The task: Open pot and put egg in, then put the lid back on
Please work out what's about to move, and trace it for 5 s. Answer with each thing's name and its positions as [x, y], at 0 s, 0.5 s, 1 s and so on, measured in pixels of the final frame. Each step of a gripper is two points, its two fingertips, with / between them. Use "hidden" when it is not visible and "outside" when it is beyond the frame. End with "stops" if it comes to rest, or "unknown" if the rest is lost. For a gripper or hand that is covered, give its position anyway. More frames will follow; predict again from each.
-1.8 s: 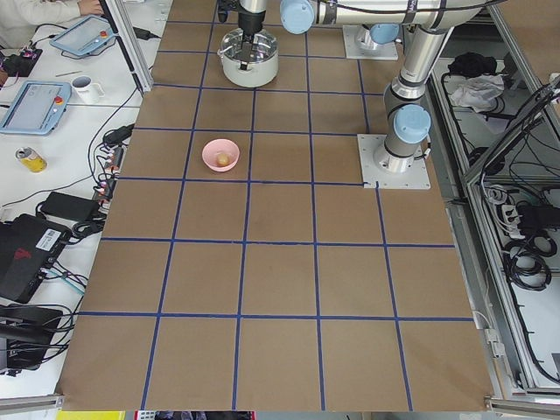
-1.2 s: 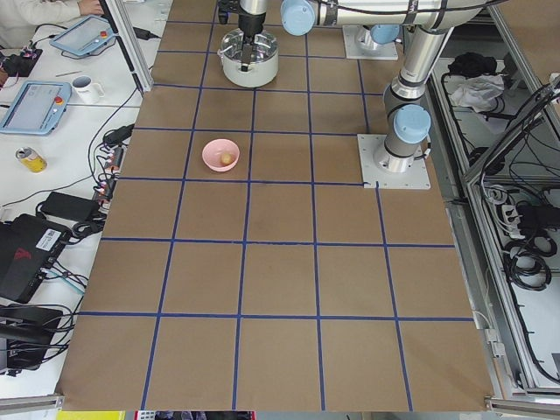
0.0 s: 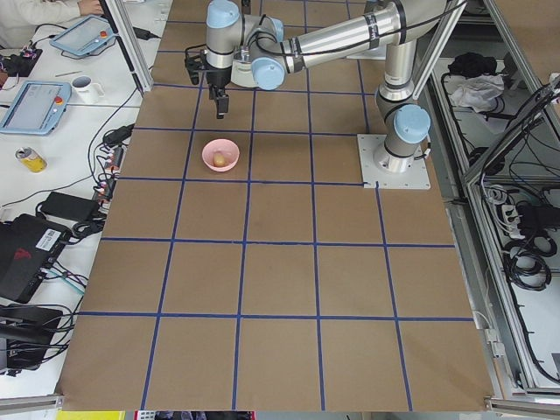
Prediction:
brown egg: [219, 160] [219, 160] [219, 159] [219, 160] [219, 160] [218, 160] [221, 159] [221, 157] [220, 155] [218, 127] [220, 99]
glass pot lid: [249, 45] [249, 45] [249, 45] [249, 45] [249, 45] [249, 45] [251, 29] [252, 15] [253, 1] hidden hidden
robot's left gripper: [220, 119]/[213, 101] [224, 134]/[210, 119] [229, 148]/[213, 135] [233, 152]/[213, 145] [234, 155]/[213, 150] [235, 159]/[215, 153] [236, 161]/[216, 156] [232, 161]/[218, 158] [227, 158]/[217, 154] [229, 144]/[219, 139] [226, 100]/[219, 93]
robot's right gripper: [248, 32]/[248, 20] [248, 40]/[249, 27] [248, 42]/[249, 30] [248, 43]/[249, 32] [248, 43]/[249, 33] [249, 42]/[249, 36] [251, 29]/[251, 23] [251, 6]/outside outside outside outside

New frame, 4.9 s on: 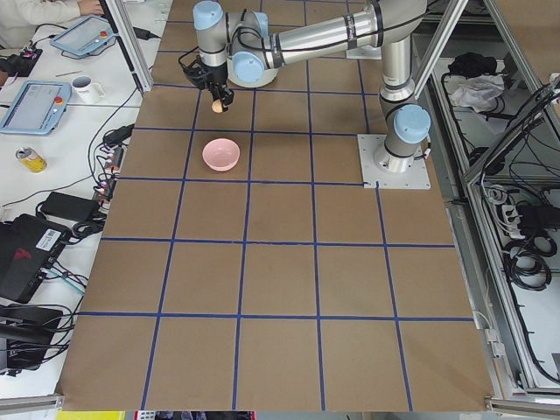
brown egg: [217, 106] [230, 80] [244, 54] [250, 44] [250, 49] [251, 53] [252, 55] [254, 53] [257, 52] stops
glass pot lid: hidden hidden hidden hidden hidden hidden hidden hidden hidden [253, 22] [252, 34]
robot's left gripper: [225, 112]/[217, 106] [233, 65]/[230, 57] [245, 49]/[245, 41] [254, 52]/[255, 45] [255, 57]/[256, 50] [256, 59]/[257, 52] [256, 57]/[257, 46] [254, 39]/[256, 24] [237, 59]/[235, 42] [247, 65]/[243, 47] [248, 65]/[243, 48]
robot's right gripper: outside outside outside outside outside outside outside outside outside [252, 21]/[252, 15] [252, 36]/[251, 30]

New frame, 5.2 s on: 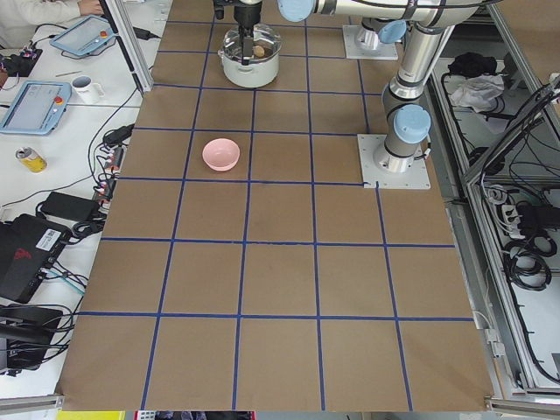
robot's right gripper: [252, 39]/[252, 33] [250, 37]/[250, 31] [251, 41]/[251, 35] [251, 41]/[250, 36] [249, 42]/[249, 36] [248, 42]/[248, 36] [249, 42]/[248, 36] [250, 43]/[250, 38] [250, 43]/[250, 37] [251, 35]/[250, 25] [256, 8]/outside

